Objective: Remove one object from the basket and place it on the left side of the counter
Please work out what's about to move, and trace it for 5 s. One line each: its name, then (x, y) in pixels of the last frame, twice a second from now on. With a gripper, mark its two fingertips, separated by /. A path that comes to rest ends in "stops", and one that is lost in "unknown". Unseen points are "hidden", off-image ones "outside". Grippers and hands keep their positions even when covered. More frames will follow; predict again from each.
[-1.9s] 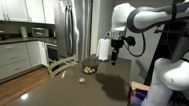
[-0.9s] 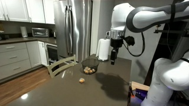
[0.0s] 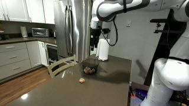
gripper: (96, 48)/(92, 51) (92, 51)/(88, 54) (92, 56)/(88, 58) (92, 60)/(87, 62) (91, 64)/(87, 65) (92, 64)/(87, 66) (91, 64)/(86, 66) (91, 62)/(86, 64) (92, 64)/(87, 65) (92, 65)/(87, 67) (93, 66)/(87, 69)

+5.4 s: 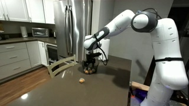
gripper: (93, 67)/(87, 70) (93, 69)/(89, 71) (92, 70)/(90, 71) (90, 69)/(90, 69) (90, 66)/(90, 66) (91, 66)/(88, 67) (92, 65)/(87, 68) (92, 67)/(87, 70) (91, 68)/(88, 70) stops

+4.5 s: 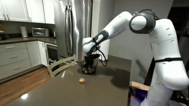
wrapped orange candy: (89, 69) (88, 69) (88, 68) (88, 65) (88, 62) (87, 61) (84, 63) (82, 66) (81, 72) (81, 75) (81, 76)
gripper: (91, 69)/(88, 71) (90, 70)/(89, 71) (90, 68)/(89, 69) (91, 65)/(89, 66) (91, 63)/(90, 64) (90, 62)/(88, 63) (86, 64)/(85, 65) (84, 67)/(83, 68) (83, 72)/(82, 74) (82, 74)/(81, 76) (82, 75)/(81, 77)

